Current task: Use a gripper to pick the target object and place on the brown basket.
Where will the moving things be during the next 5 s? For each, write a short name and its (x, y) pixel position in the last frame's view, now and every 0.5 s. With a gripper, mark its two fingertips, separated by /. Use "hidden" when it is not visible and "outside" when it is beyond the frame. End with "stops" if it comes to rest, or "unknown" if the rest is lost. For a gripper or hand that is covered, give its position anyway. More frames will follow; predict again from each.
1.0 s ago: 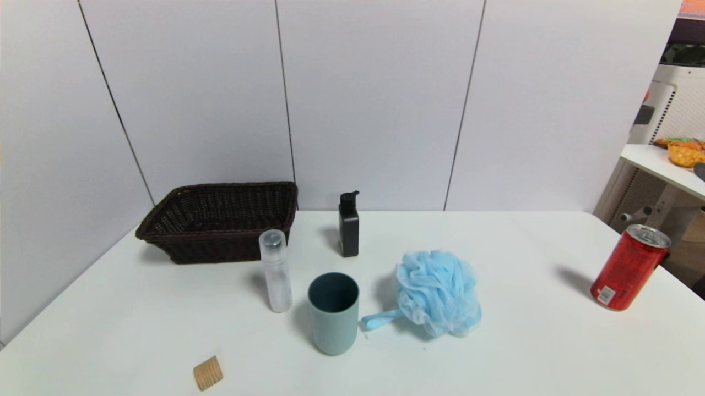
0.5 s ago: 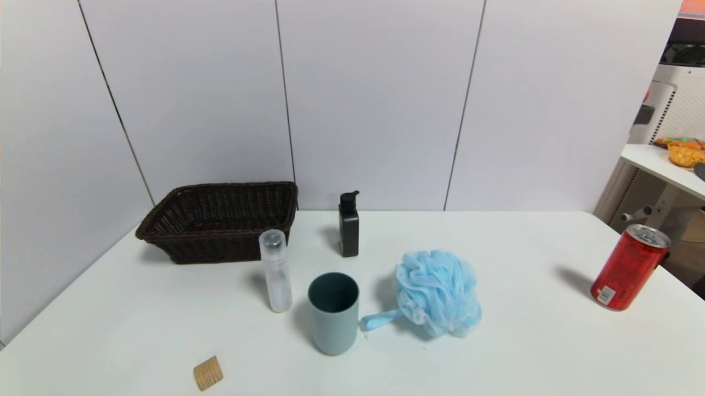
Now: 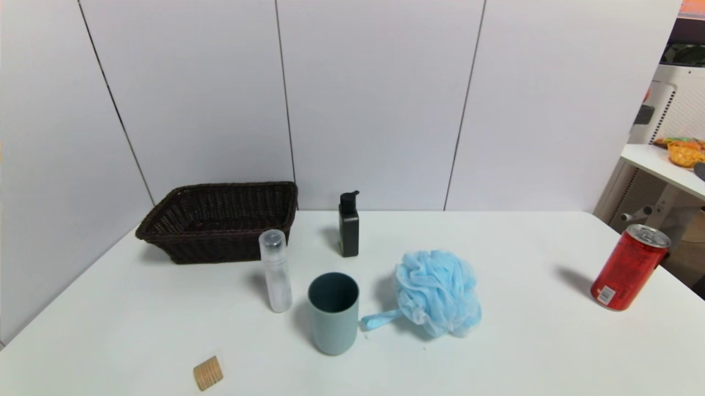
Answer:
blue bath sponge: (435, 295) (435, 295) (435, 295) (435, 295) (435, 295) (436, 296) (436, 297) (436, 298) (433, 293) (433, 259) (378, 222)
black robot gripper: outside (50, 348)/(0, 333) (103, 199)/(29, 174) (311, 159)/(247, 117) (429, 209)/(372, 161) (457, 254)/(404, 208) (461, 288)/(411, 248) (457, 308)/(419, 274) (444, 305)/(428, 287) (444, 263)/(435, 253) (392, 222)/(382, 213)

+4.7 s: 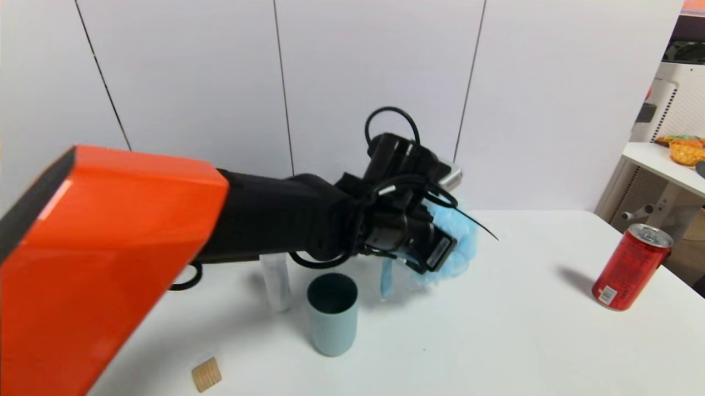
blue bath sponge: (434, 244) (350, 212) (266, 179) (203, 159) (217, 190) (218, 214) stops
black robot gripper: (446, 245)/(436, 235) (365, 211)/(355, 202) (283, 176)/(274, 169) (222, 155)/(213, 148) (236, 177)/(223, 167) (240, 167)/(207, 144) (204, 147)/(160, 124) (118, 244)/(42, 226) outside outside outside

